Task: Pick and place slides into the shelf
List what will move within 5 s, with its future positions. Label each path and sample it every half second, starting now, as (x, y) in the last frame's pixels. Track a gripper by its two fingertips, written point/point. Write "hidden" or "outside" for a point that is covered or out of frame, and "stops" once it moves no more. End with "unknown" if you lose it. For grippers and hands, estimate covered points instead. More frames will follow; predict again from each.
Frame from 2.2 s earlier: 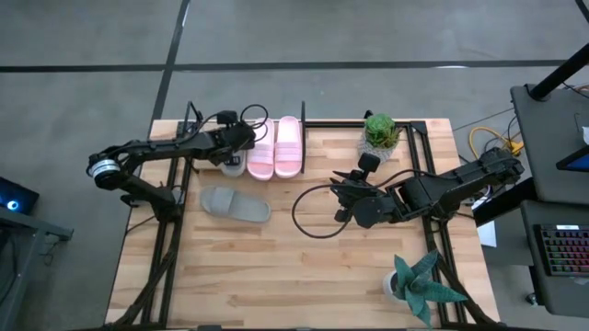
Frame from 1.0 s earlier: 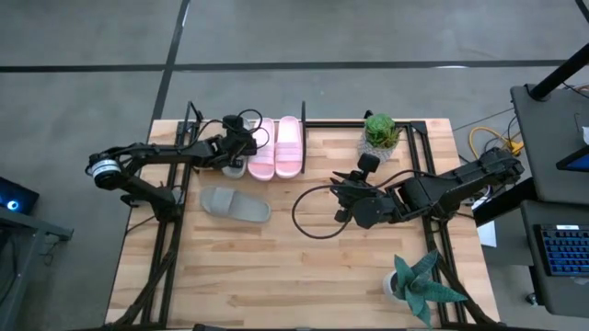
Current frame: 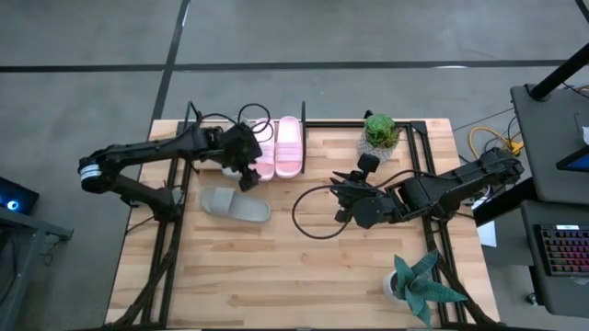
gray slide sandal: (235, 204) (235, 204) (235, 204) (235, 204) (233, 206) (231, 203) (232, 187) (234, 172) (221, 152) (210, 139) (209, 138)
robot's left gripper: (257, 160)/(261, 173) (245, 190)/(253, 202) (231, 192)/(241, 202) (226, 192)/(235, 202) (224, 193)/(230, 200) (220, 196)/(220, 197) (232, 199)/(232, 199) (238, 172)/(238, 172) (219, 129)/(219, 129) (216, 121)/(216, 121) (213, 120)/(213, 120)

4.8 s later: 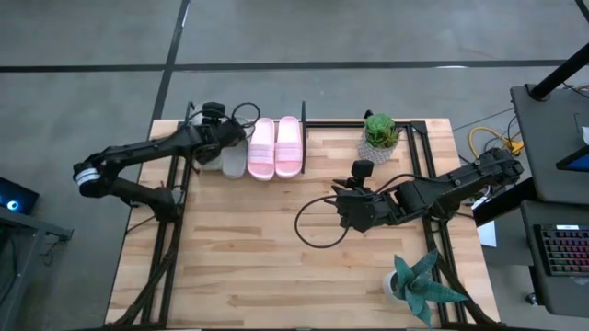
robot's left gripper: (211, 120)/(211, 120) (209, 119)/(209, 119) (209, 121)/(209, 121) (213, 127)/(213, 127) (218, 131)/(217, 134) (218, 122)/(218, 134) (239, 129)/(242, 141) (261, 161)/(261, 168) (266, 182)/(266, 182) (237, 178)/(238, 178) (225, 184)/(225, 184)

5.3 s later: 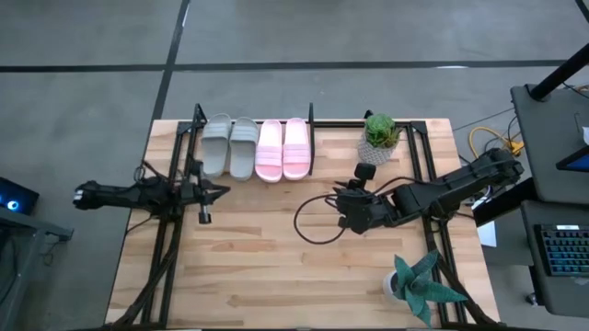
robot's left gripper: (229, 189)/(229, 189) (231, 191)/(231, 191) (232, 191)/(232, 191) (232, 189)/(232, 189) (232, 188)/(232, 188) (235, 195)/(235, 195) (232, 200)/(232, 200) stops
robot's right gripper: (334, 186)/(335, 182) (317, 216)/(317, 212) (326, 175)/(326, 175) (372, 181)/(372, 181) (377, 188)/(377, 188) (372, 194)/(372, 194) stops

